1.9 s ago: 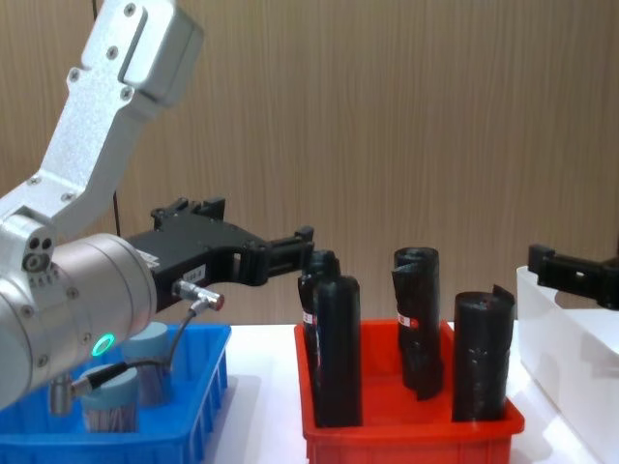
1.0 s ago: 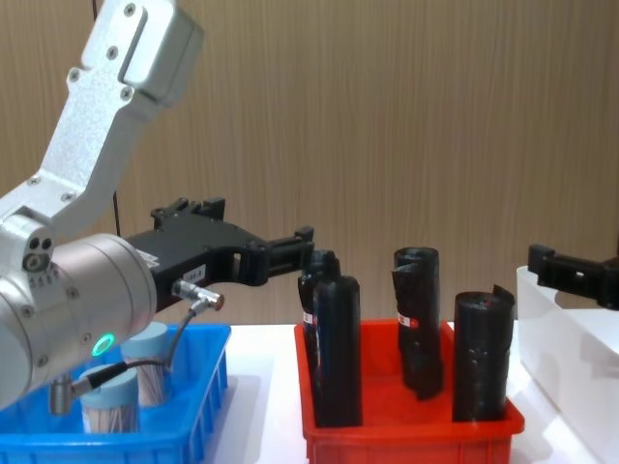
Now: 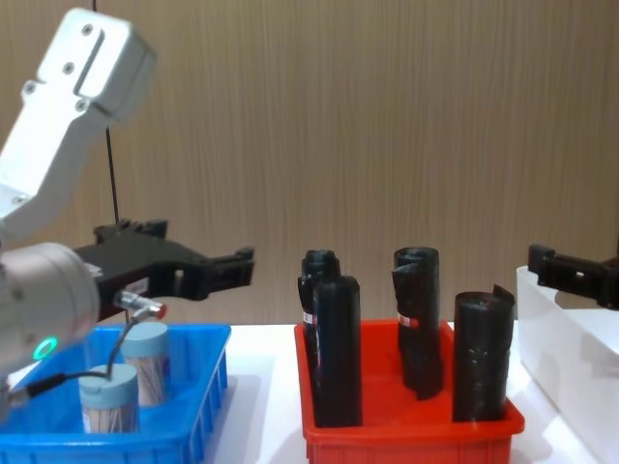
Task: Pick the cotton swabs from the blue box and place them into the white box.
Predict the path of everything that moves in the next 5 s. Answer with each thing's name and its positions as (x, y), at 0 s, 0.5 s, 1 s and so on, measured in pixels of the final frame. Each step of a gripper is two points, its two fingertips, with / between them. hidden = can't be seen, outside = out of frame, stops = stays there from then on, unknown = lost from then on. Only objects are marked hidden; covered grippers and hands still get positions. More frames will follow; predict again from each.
clear swab jar with light blue lid: (109, 405) (109, 405) (109, 405) (109, 405) (109, 405) (109, 405) (110, 405) (113, 401) (121, 377) (156, 329) (206, 301)
left gripper: (248, 258)/(161, 230) (190, 286)/(102, 267) (150, 318)/(62, 305) (143, 348)/(58, 337) (148, 366)/(65, 356) (153, 384)/(71, 376) (154, 397)/(80, 389) (144, 390)/(93, 384) (150, 363)/(98, 355) (184, 313)/(133, 302) (233, 284)/(179, 269)

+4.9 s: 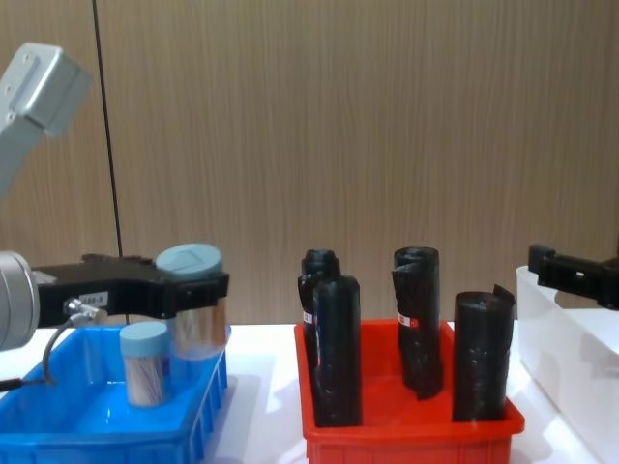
clear swab jar with light blue lid: (194, 302) (251, 297) (298, 305) (317, 309) (319, 305) stops
left gripper: (221, 285)/(167, 271) (277, 280)/(225, 262) (322, 286)/(272, 264) (338, 288)/(291, 264) (339, 284)/(292, 261) stops
right gripper: (536, 258)/(617, 238) (536, 258)/(617, 238) (536, 258)/(617, 238) (536, 258)/(617, 238) (526, 273)/(609, 249) (502, 306)/(581, 272) (468, 353)/(527, 301) (420, 379)/(467, 318) (374, 373)/(423, 310) (334, 369)/(386, 304) (303, 364)/(359, 302)

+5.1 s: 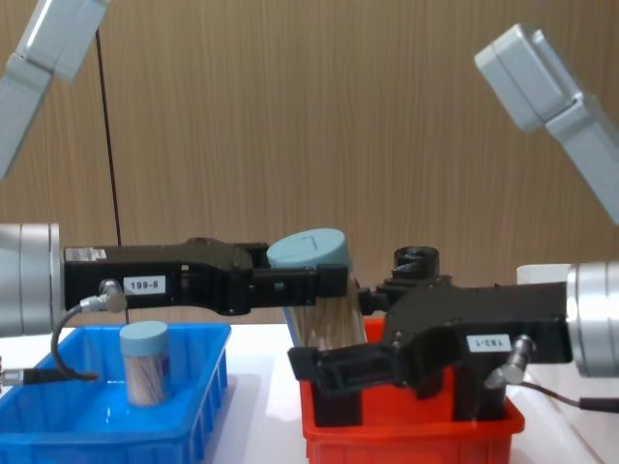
clear swab jar with light blue lid: (319, 302) (316, 302) (313, 302) (327, 296) (403, 285) (525, 255) (617, 228) hidden hidden hidden hidden
right gripper: (297, 363)/(354, 302) (290, 354)/(338, 303) (283, 345)/(322, 303) (298, 339)/(337, 298) (374, 324)/(416, 287) (492, 289)/(539, 261) (593, 258)/(617, 236) outside outside (613, 309)/(617, 297) (594, 308)/(617, 293)

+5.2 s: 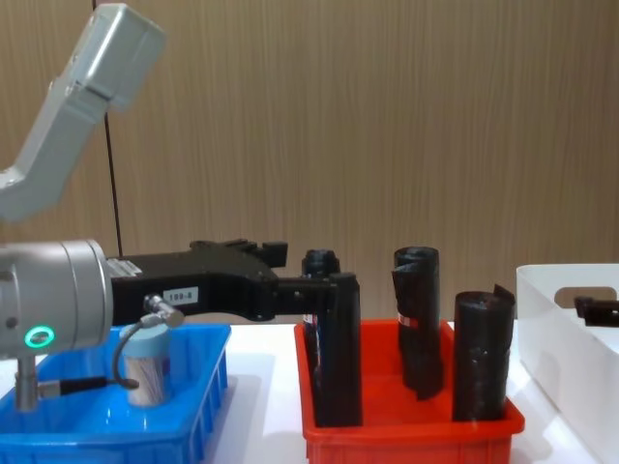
black garbage bag roll: (482, 365) (482, 365) (482, 365) (482, 365) (482, 365) (482, 365) (482, 365) (482, 365) (482, 365) (478, 358) (472, 346)
left gripper: (348, 288)/(281, 254) (339, 277)/(265, 244) (326, 260)/(245, 228) (313, 244)/(227, 213) (307, 238)/(219, 208) stops
right gripper: (581, 306)/(617, 291) (555, 292)/(617, 274) (540, 272)/(617, 252) (536, 259)/(617, 238) (529, 268)/(613, 247) (511, 292)/(597, 270) (492, 318)/(576, 295) (468, 333)/(543, 308) (450, 331)/(516, 308) (444, 314)/(500, 295) (441, 289)/(492, 273)

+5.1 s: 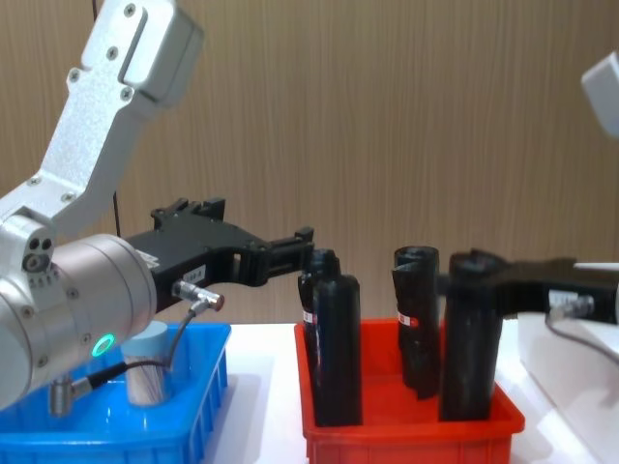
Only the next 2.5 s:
black garbage bag roll: (471, 343) (523, 244) (592, 188) hidden hidden (617, 290)
right gripper: (441, 284)/(490, 269) (497, 179)/(549, 166) (577, 122)/(604, 110) outside outside (603, 231)/(617, 218)

